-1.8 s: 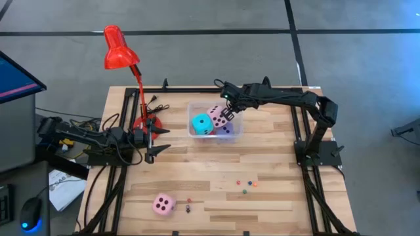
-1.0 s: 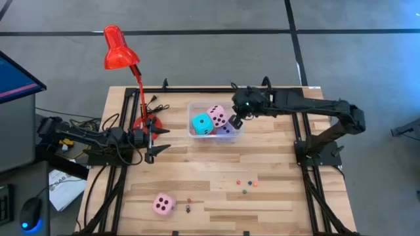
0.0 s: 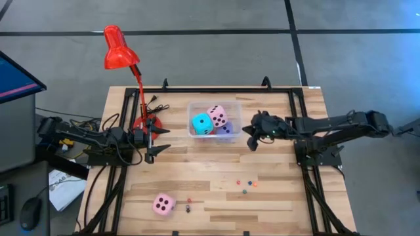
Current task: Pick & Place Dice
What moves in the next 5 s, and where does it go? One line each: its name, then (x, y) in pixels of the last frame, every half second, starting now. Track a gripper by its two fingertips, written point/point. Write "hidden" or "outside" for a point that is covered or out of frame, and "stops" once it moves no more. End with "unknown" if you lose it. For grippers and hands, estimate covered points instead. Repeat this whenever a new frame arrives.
robot's right gripper: (243, 129)/(243, 129) (242, 128)/(242, 128) (243, 130)/(243, 130) (244, 130)/(244, 130) (244, 131)/(244, 131) (244, 132)/(244, 132) (244, 132)/(244, 132) (244, 132)/(244, 132) (244, 132)/(244, 132) (244, 132)/(244, 132) (241, 138)/(241, 138)

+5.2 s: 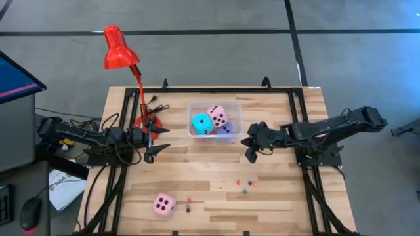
robot's right gripper: (241, 141)/(241, 141) (246, 149)/(246, 149) (253, 159)/(253, 159) (253, 158)/(253, 158) (253, 158)/(253, 158) (253, 158)/(253, 158) (252, 157)/(252, 157) (249, 164)/(249, 164) (248, 166)/(248, 166) (248, 166)/(248, 166) (252, 179)/(252, 179)

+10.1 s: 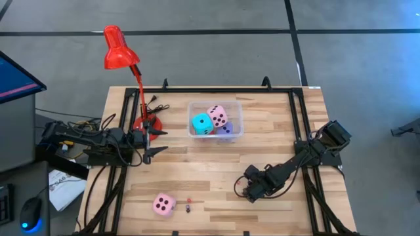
robot's right gripper: (253, 187)/(257, 183) (254, 185)/(256, 184) (255, 181)/(257, 180) (250, 146)/(251, 145) (236, 127)/(237, 126) (235, 123)/(237, 122) (231, 122)/(237, 118) (231, 121)/(237, 117) (231, 120)/(236, 116) (229, 120)/(237, 114) (229, 117)/(238, 112)

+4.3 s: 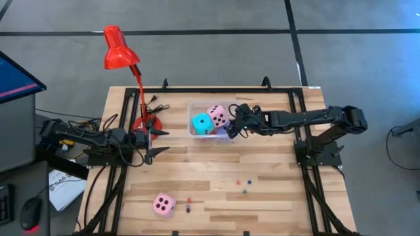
robot's right gripper: (230, 120)/(237, 115) (228, 118)/(237, 113) (232, 119)/(241, 114) (236, 118)/(246, 114) stops

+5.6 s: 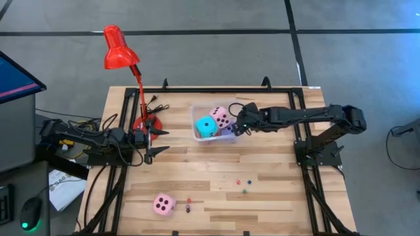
robot's right gripper: (240, 123)/(249, 119) (238, 124)/(248, 120) (237, 118)/(247, 113) (238, 117)/(247, 112) (242, 124)/(250, 117) (238, 151)/(244, 142) (232, 158)/(238, 148) (227, 158)/(233, 149) (225, 158)/(231, 150) (216, 156)/(222, 148) (218, 164)/(225, 158)

